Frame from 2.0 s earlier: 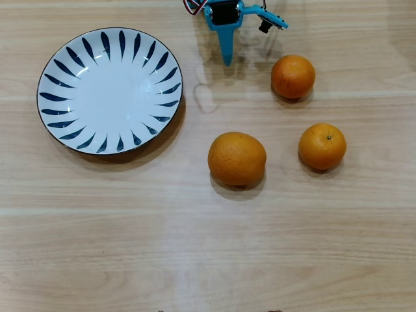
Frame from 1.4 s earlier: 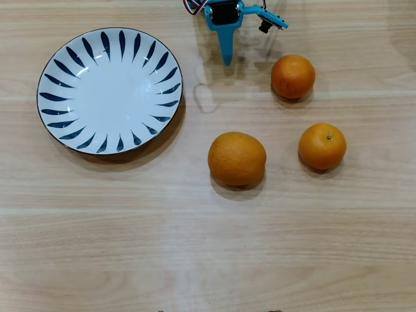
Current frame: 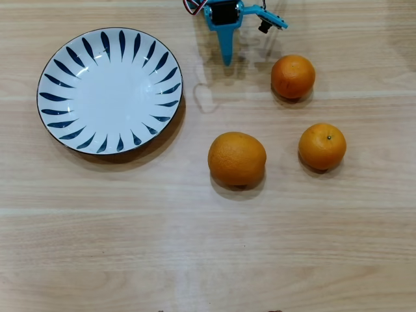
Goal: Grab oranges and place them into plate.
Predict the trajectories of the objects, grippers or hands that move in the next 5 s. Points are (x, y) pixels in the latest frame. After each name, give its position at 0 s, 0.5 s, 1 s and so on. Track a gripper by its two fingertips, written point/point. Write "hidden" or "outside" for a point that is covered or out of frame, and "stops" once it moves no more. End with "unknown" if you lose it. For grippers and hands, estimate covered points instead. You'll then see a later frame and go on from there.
large orange: (237, 159) (237, 159) (237, 159) (237, 159) (237, 159) (237, 159) (237, 159) (237, 159) (237, 161) (196, 103) (172, 101)
gripper: (226, 67)/(226, 67) (220, 25)/(220, 25) (227, 17)/(227, 18) (238, 68)/(238, 68) (248, 86)/(244, 117) (257, 89)/(240, 137) (249, 132)/(228, 177) (242, 134)/(221, 177) (242, 143)/(227, 172) (207, 90)/(182, 116) (164, 49)/(132, 65)

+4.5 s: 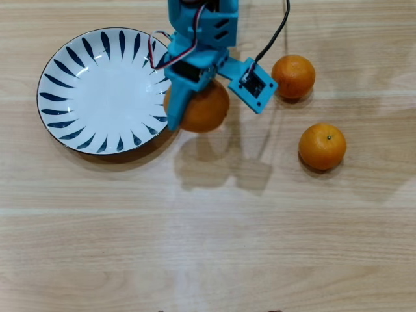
large orange: (196, 103) (172, 101) (148, 99) (131, 94) (140, 82) (148, 73) (150, 78) stops
gripper: (207, 90)/(182, 116) (164, 49)/(132, 65) (168, 58)/(135, 72) (182, 61)/(142, 84) (239, 66)/(222, 77) (272, 24)/(246, 35) (295, 67)/(259, 83) (322, 52)/(272, 72) (315, 68)/(267, 82) (315, 77)/(276, 88) (314, 79)/(282, 88)

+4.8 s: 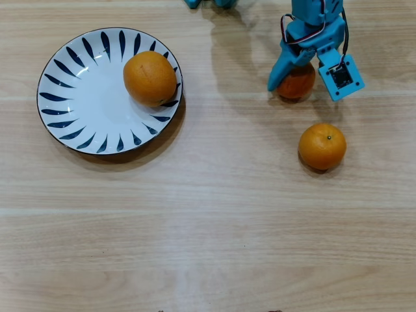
small red-yellow orange: (293, 77) (293, 78) (287, 81) (280, 83) (302, 79) (296, 81) (295, 82) (294, 82) (293, 84) (215, 75) (125, 58)
gripper: (316, 78)/(279, 88) (314, 80)/(283, 88) (273, 87)/(240, 100) (213, 75)/(179, 87) (297, 63)/(263, 76) (329, 69)/(286, 81) (317, 83)/(279, 93) (314, 86)/(284, 94) (311, 88)/(283, 96) (229, 79)/(199, 88) (132, 60)/(100, 67)

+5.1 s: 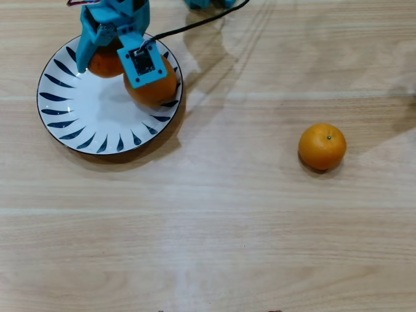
large orange: (150, 79) (142, 78) (140, 76) (146, 72) stops
small red-yellow orange: (107, 55) (81, 77) (65, 90) (63, 88) stops
small orange: (322, 146) (322, 146) (322, 146) (322, 146) (322, 146) (323, 146) (318, 143) (287, 121) (181, 91) (136, 100) (109, 96)
gripper: (128, 64)/(96, 72) (130, 71)/(73, 83) (230, 71)/(191, 85) (337, 104)/(306, 119) (358, 128)/(314, 153) (340, 148)/(298, 169) (343, 157)/(314, 171) (318, 137)/(288, 150) (184, 96)/(151, 108) (150, 106)/(116, 119) (158, 98)/(111, 116)

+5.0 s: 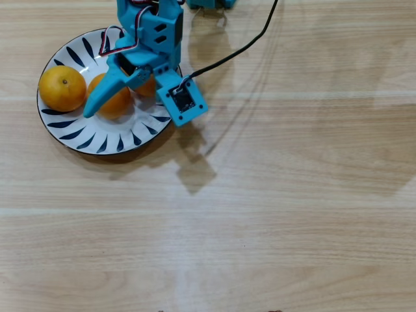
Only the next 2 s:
gripper: (157, 100)/(106, 119) (209, 56)/(209, 56) (219, 62)/(219, 62) stops

